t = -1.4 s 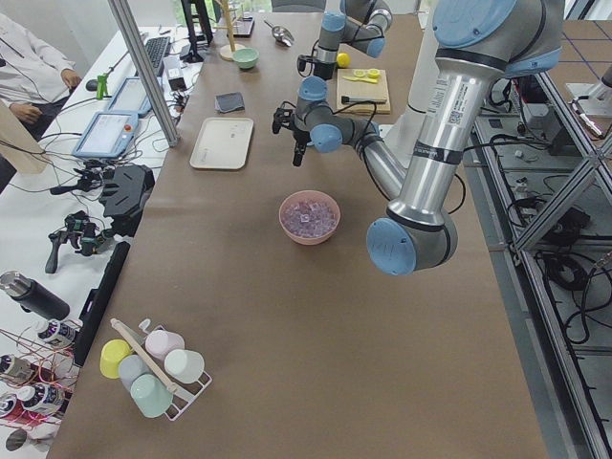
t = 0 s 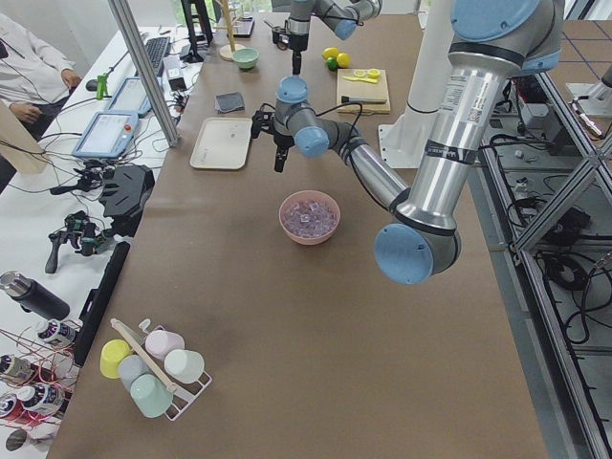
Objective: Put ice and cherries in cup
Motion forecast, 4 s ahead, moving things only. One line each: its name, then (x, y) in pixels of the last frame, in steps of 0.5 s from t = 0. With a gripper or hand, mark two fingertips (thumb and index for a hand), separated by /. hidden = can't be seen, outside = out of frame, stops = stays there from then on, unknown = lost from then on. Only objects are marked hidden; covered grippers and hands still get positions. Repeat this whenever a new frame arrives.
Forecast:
hand on the left: (39, 111)/(40, 116) (48, 103)/(49, 107) (56, 94)/(58, 98) (69, 87)/(72, 91) (87, 81)/(90, 85) stops
hand on the right: (70, 86)/(75, 88) (70, 85)/(74, 87) (70, 83)/(74, 86) (75, 72)/(77, 76) (86, 54)/(86, 58) (108, 58)/(105, 63) stops
robot's left gripper: (280, 171)/(285, 150) (251, 231)/(260, 207) (254, 310)/(263, 279) (259, 338)/(265, 303) (259, 332)/(265, 297) (278, 335)/(282, 300) (290, 331)/(290, 296) (289, 337)/(290, 301) (289, 337)/(289, 302)
robot's right gripper: (296, 86)/(295, 77) (286, 36)/(284, 28) (293, 7)/outside (298, 3)/outside stops

